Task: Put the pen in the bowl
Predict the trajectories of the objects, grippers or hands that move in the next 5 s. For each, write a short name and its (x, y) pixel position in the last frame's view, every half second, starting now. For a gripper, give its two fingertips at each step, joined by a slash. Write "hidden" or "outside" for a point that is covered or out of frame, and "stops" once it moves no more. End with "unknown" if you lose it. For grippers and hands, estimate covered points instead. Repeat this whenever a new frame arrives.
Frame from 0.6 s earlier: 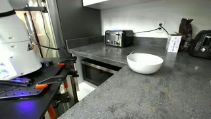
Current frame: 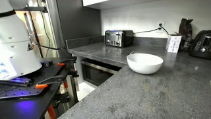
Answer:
black pen: (135, 54) (135, 54) (135, 54) (135, 54) (135, 54) (135, 54) (135, 54) (135, 53) (141, 47) (148, 42) (151, 42)
gripper: outside (117, 5)/(109, 8) (124, 33)/(114, 32) (130, 43)/(120, 41) (134, 50)/(124, 48) (135, 52)/(126, 50) (136, 54)/(130, 53) (134, 53)/(133, 53) (140, 49)/(138, 49) (152, 40)/(150, 40) (157, 36)/(155, 37)

